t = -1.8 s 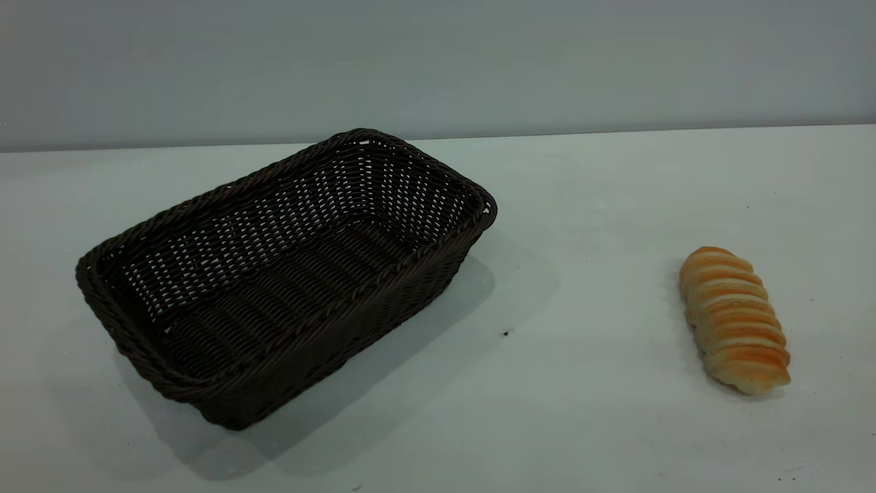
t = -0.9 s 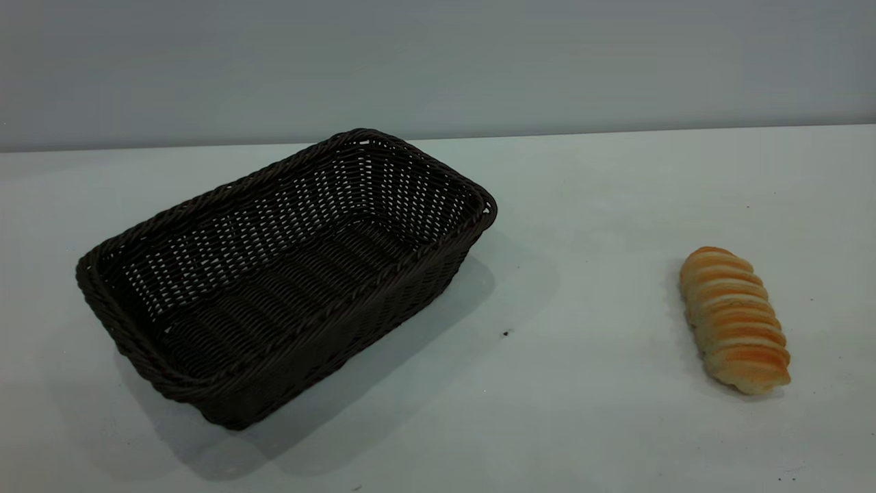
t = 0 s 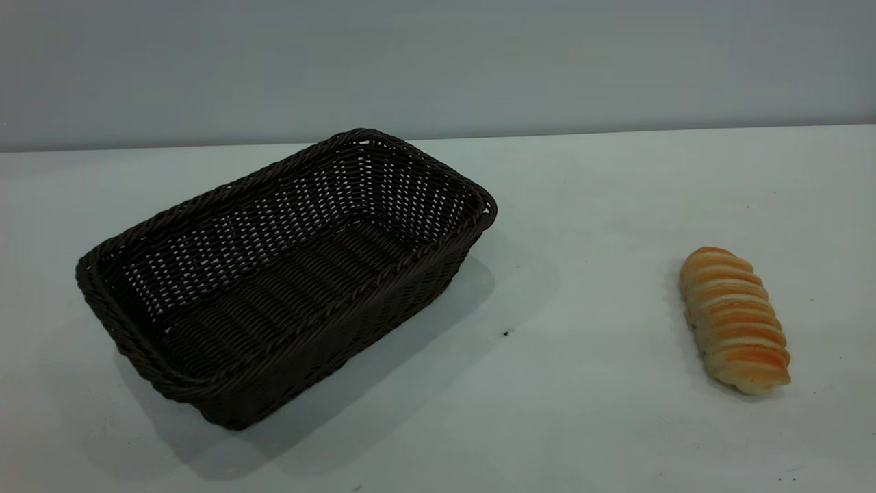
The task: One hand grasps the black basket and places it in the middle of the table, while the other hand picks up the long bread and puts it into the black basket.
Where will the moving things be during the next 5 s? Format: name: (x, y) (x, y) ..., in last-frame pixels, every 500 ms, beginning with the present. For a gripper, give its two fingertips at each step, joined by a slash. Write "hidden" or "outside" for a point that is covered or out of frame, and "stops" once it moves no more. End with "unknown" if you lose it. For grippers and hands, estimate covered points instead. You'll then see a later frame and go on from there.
black wicker basket: (285, 275) (285, 275) (285, 275) (285, 275) (285, 275) (286, 275) (308, 260) (331, 245) (353, 230) (381, 266) (386, 274)
left gripper: outside outside outside (61, 261)/(4, 295) (151, 268)/(100, 307) (135, 294)/(82, 328) (159, 283)/(116, 306) (184, 271)/(151, 285) (208, 260)/(185, 263) (244, 293)/(220, 297) (234, 196)/(193, 202)

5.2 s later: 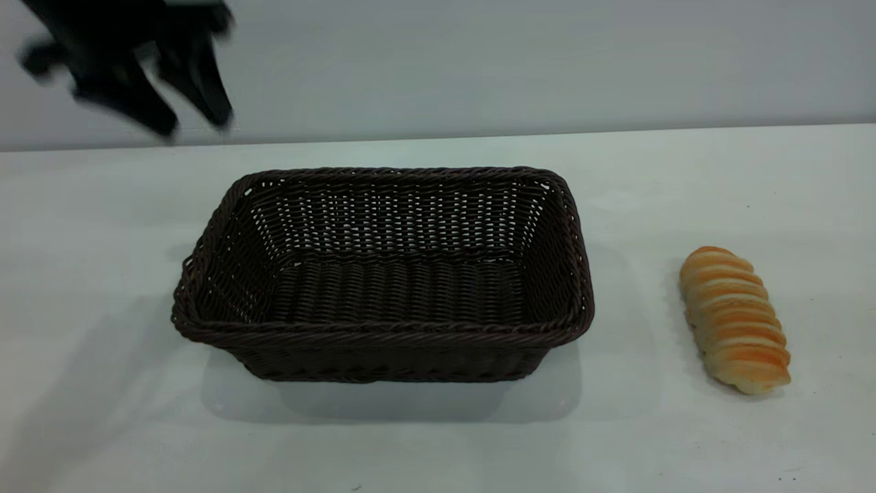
long ridged bread: (734, 320) (734, 320) (734, 320) (590, 225) (468, 171) (417, 249) (390, 290) stops
right gripper: outside (824, 201)/(814, 177) (731, 325)/(714, 266) (596, 234)/(576, 168) (535, 170)/(524, 104) (712, 187)/(745, 150) (803, 196)/(860, 174) outside outside outside outside

